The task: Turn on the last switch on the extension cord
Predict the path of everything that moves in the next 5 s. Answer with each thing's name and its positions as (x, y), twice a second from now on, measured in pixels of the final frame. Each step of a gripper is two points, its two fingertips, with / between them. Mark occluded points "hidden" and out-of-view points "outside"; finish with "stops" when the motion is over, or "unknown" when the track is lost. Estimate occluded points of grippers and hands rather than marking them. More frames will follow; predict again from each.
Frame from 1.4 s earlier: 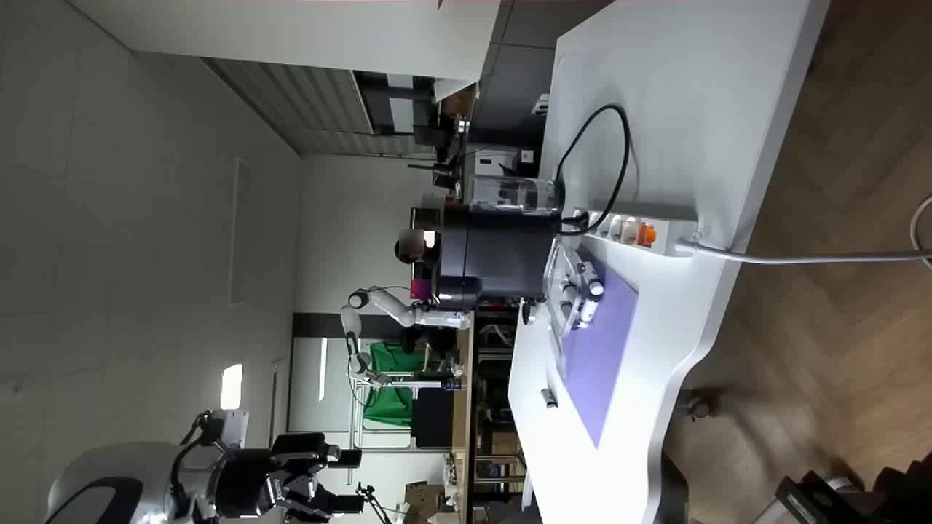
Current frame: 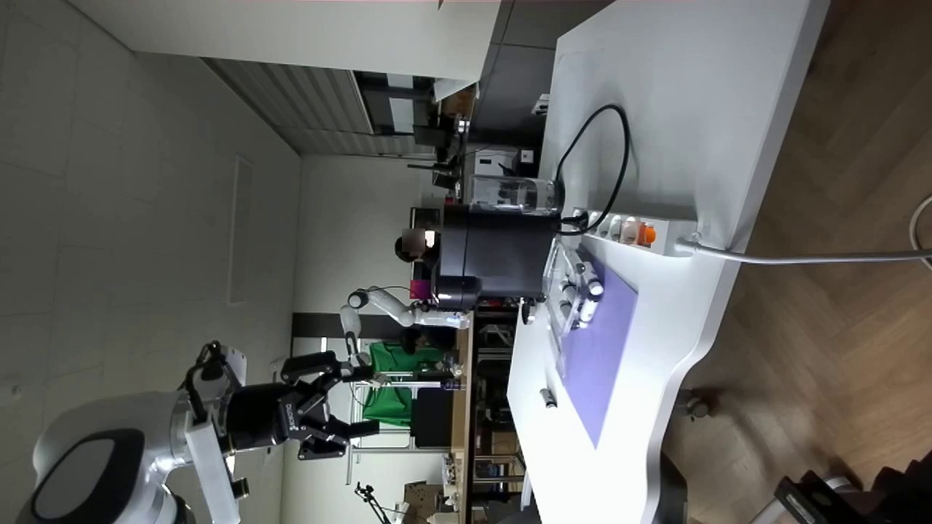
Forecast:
black two-finger gripper: (373, 371)/(379, 426) (394, 339)/(398, 378) (415, 308)/(417, 330) (430, 285)/(430, 293) (474, 254)/(474, 258) (557, 229)/(557, 234) (593, 224)/(593, 229) (603, 226)/(603, 231) (618, 227)/(618, 232) (638, 228)/(638, 233) (649, 229)/(649, 234)

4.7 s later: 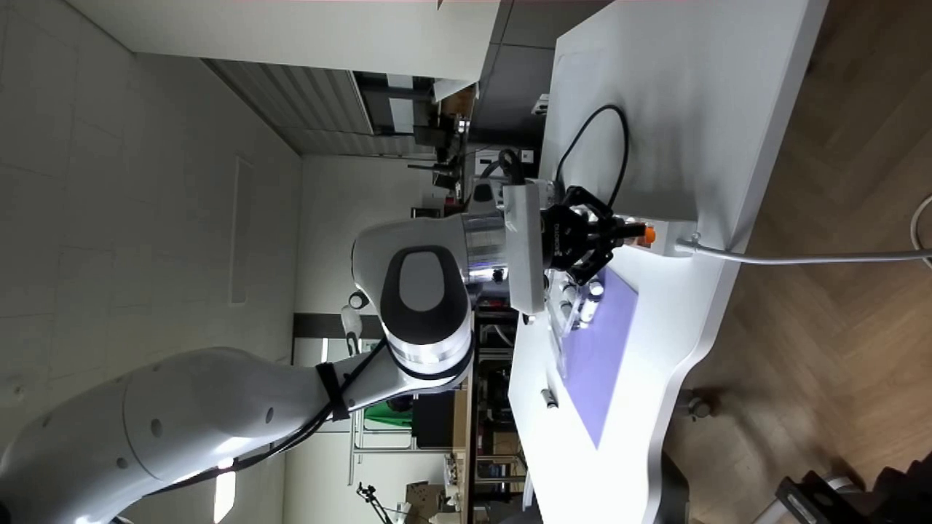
black two-finger gripper: (645, 229)/(645, 233) (651, 230)/(651, 234) (654, 226)/(654, 231) (654, 223)/(654, 228) (655, 221)/(654, 226) (656, 220)/(654, 224) (656, 218)/(655, 223) (644, 216)/(644, 221) (612, 216)/(611, 223) (579, 217)/(578, 226) (552, 210)/(549, 236)

